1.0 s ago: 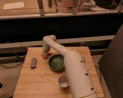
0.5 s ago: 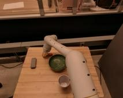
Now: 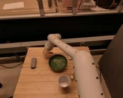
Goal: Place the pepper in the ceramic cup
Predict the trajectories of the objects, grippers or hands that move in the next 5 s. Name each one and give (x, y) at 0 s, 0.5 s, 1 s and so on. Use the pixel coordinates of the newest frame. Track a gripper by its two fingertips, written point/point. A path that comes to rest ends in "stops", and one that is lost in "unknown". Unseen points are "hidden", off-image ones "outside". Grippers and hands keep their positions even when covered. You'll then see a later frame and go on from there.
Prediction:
red chili pepper: (48, 52) (48, 52) (49, 51) (50, 51) (51, 53) (51, 54) (53, 56) (55, 58) (56, 59) (57, 62) (57, 65)
robot's right gripper: (45, 52)/(45, 52) (45, 50)/(45, 50) (46, 50)/(46, 49) (47, 51)/(47, 50) (49, 52)/(49, 51) (50, 53)/(50, 52) (53, 55)/(53, 54) (55, 57)/(55, 56) (56, 58)/(56, 57) (56, 62)/(56, 61) (57, 64)/(57, 63)

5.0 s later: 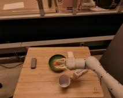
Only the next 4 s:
red chili pepper: (57, 65) (58, 67) (59, 68) (59, 70) (58, 71) (57, 73) (58, 74) (59, 75) (60, 76)
robot's right gripper: (57, 64)/(57, 63) (57, 66)/(57, 65) (59, 67)/(59, 66) (59, 69)/(59, 68) (58, 70)/(58, 69) (58, 72)/(58, 71) (58, 74)/(58, 73) (59, 79)/(59, 69) (59, 83)/(61, 66)

